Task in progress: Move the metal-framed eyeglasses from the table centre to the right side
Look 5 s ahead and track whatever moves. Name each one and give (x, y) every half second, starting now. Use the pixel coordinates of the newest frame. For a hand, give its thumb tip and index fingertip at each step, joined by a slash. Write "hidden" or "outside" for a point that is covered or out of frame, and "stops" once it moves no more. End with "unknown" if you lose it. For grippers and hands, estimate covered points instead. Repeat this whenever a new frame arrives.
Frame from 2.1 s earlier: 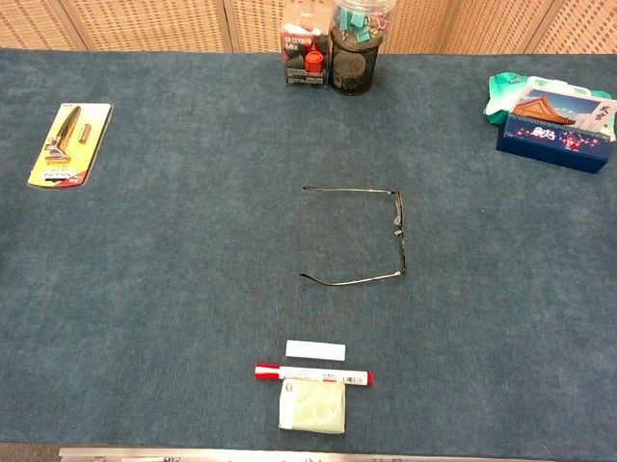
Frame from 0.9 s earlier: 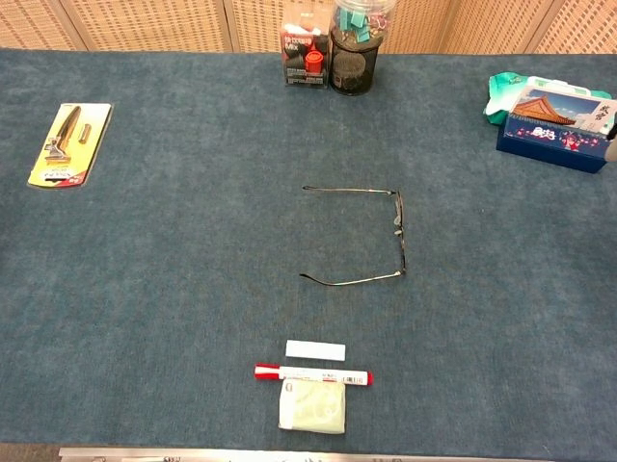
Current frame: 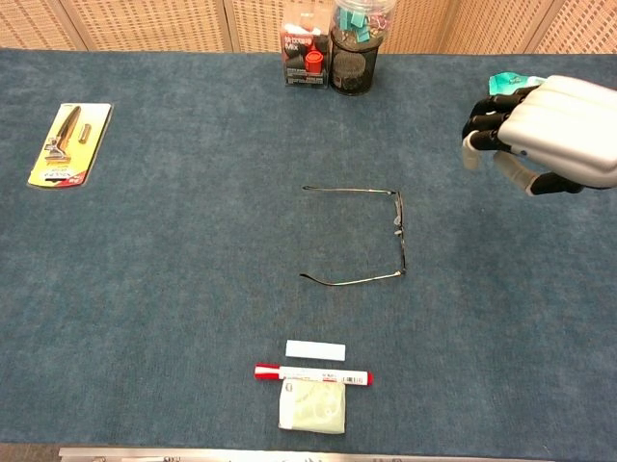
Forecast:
metal-framed eyeglasses: (373, 235) (373, 235) (373, 235) (376, 233) (400, 224) (437, 226) stops
five-fingered robot hand: (498, 158)/(471, 166) (449, 191)/(427, 201) (424, 196)/(407, 206) (410, 199)/(396, 209) (436, 199)/(424, 210) (466, 208)/(451, 220) (462, 203)/(444, 212) (452, 213)/(424, 213) (455, 256)/(421, 240) (460, 263)/(427, 244) (461, 246)/(429, 231)

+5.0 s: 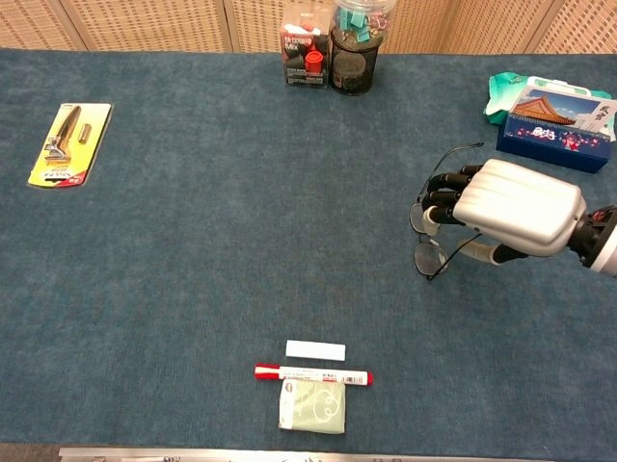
five-fingered robot hand: (461, 245)/(431, 232) (467, 255)/(408, 218) (462, 269)/(380, 211) (431, 261)/(354, 207) (438, 246)/(377, 204) (437, 235)/(383, 198) (422, 227)/(372, 191) (416, 230)/(368, 195) (413, 220)/(361, 182) (417, 171)/(363, 120) (439, 123)/(391, 54)

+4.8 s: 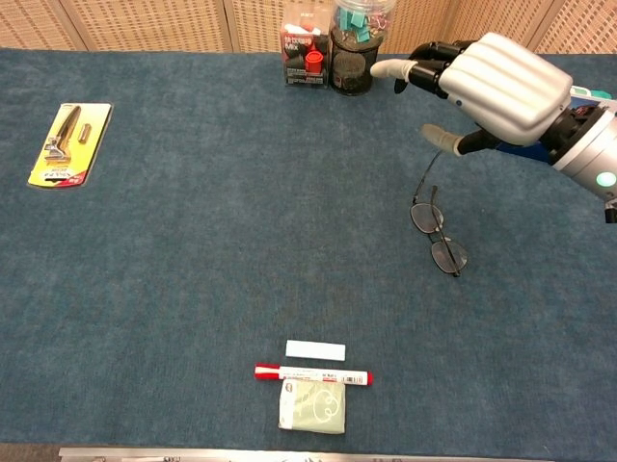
metal-framed eyeglasses: (440, 222) (440, 222) (440, 224) (442, 227) (444, 231) (446, 235) stops
five-fingered robot hand: (424, 130)/(373, 70) (456, 115)/(413, 35) (456, 130)/(411, 48) (461, 151)/(412, 70) (469, 185)/(412, 112) (474, 217)/(414, 150) (479, 212)/(418, 143) (470, 213)/(411, 143) (460, 224)/(402, 157) (457, 237)/(400, 173) (458, 223)/(399, 153)

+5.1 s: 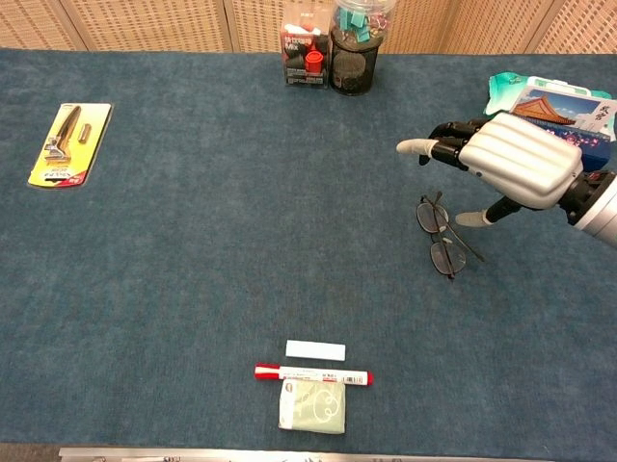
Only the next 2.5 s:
five-fingered robot hand: (458, 218)/(399, 147) (445, 228)/(389, 163) (446, 240)/(393, 180) (504, 179)/(462, 83) outside outside

